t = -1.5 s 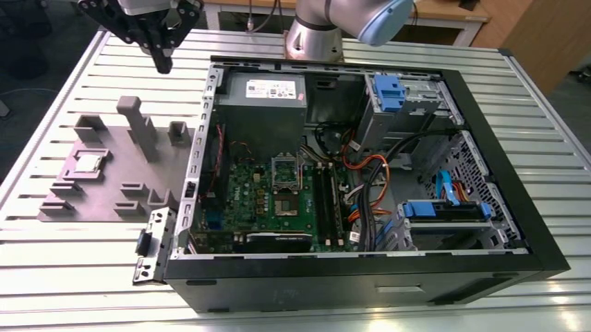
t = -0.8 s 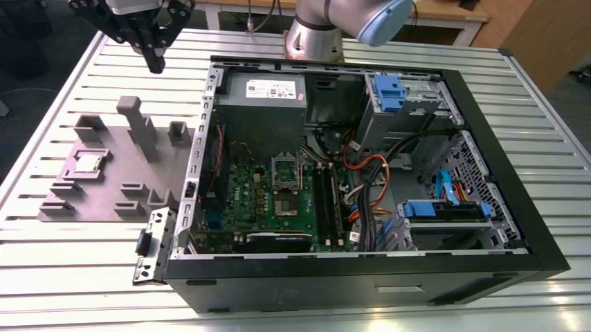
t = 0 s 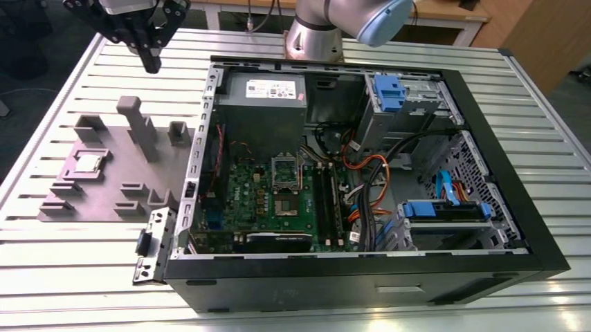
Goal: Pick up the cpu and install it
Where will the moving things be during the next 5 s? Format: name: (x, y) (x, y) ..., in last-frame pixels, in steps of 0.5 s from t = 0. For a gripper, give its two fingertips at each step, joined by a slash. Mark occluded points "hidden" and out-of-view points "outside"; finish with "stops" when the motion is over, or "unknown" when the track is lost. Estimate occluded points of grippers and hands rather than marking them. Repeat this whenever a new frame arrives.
gripper: (157, 74)/(157, 74) (156, 74)/(155, 74) (154, 74)/(154, 74) (153, 74)/(152, 74) (151, 74)/(151, 74) (150, 74)/(149, 74) (148, 74)/(148, 74) (147, 74)/(146, 74) (140, 74)/(140, 74) (134, 74)/(134, 74) (128, 74)/(128, 74)

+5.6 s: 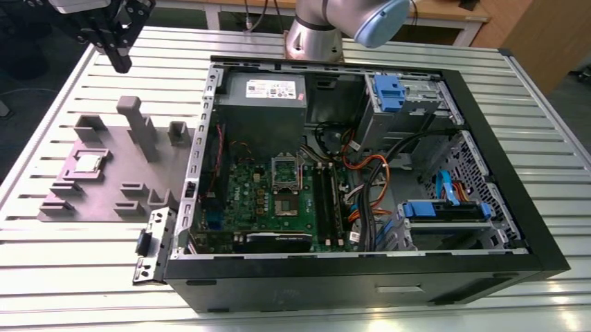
gripper: (128, 74)/(127, 74) (126, 74)/(125, 74) (123, 74)/(123, 74) (121, 74)/(120, 74) (119, 74)/(119, 74) (118, 74)/(117, 74) (116, 74)/(116, 74) (115, 74)/(115, 74) stops

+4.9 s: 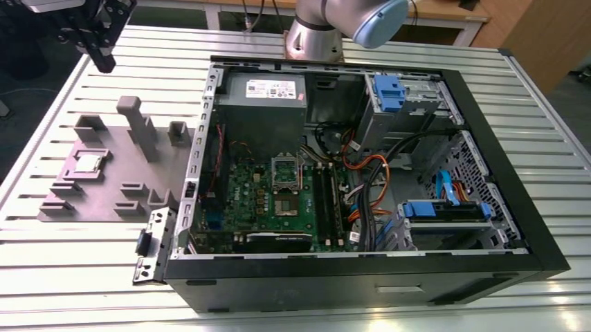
gripper: (111, 75)/(111, 74) (110, 75)/(110, 75) (109, 75)/(109, 75) (107, 75)/(107, 75) (106, 75)/(105, 75) (104, 75)/(104, 75) (103, 75)/(102, 75) (101, 75)/(100, 75) (99, 75)/(99, 75) stops

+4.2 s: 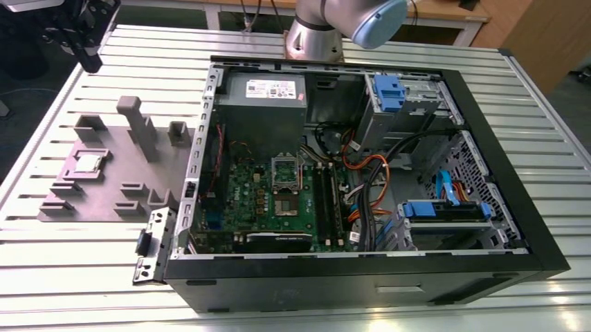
gripper: (98, 75)/(98, 75) (96, 75)/(96, 75) (95, 75)/(94, 75) (95, 75)/(94, 75) (93, 75)/(93, 75) (88, 74)/(87, 74) (78, 75)/(77, 75) (69, 77)/(69, 77) (57, 78)/(56, 78) (44, 78)/(44, 78) (35, 78)/(35, 78)

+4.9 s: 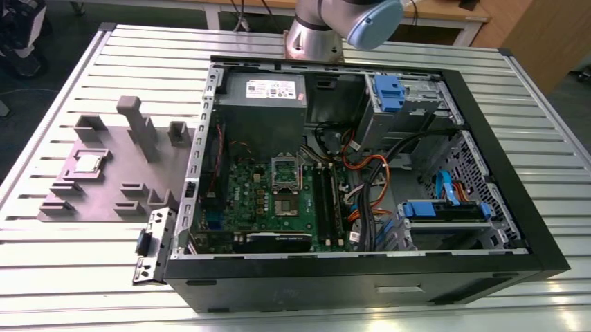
gripper: (37, 78)/(36, 78) (29, 78)/(28, 78) (28, 78)/(28, 78) (23, 79)/(23, 79) (23, 79)/(22, 79) (23, 79)/(22, 79) (23, 79)/(22, 79) (29, 80)/(16, 79) (35, 79)/(8, 78) (39, 79)/(4, 78) (41, 82)/(6, 82)

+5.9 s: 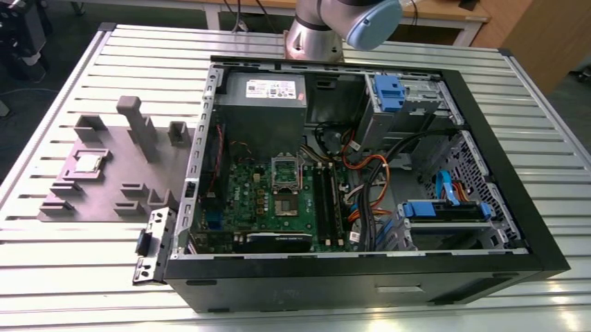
gripper: (43, 85)/(9, 84) (43, 85)/(9, 84) (44, 86)/(9, 86) (47, 91)/(12, 91) (49, 97)/(15, 96) (51, 100)/(18, 99) (51, 100)/(18, 99) (51, 100)/(18, 99) (52, 102)/(19, 101) (56, 107)/(23, 106) (60, 111)/(27, 111)

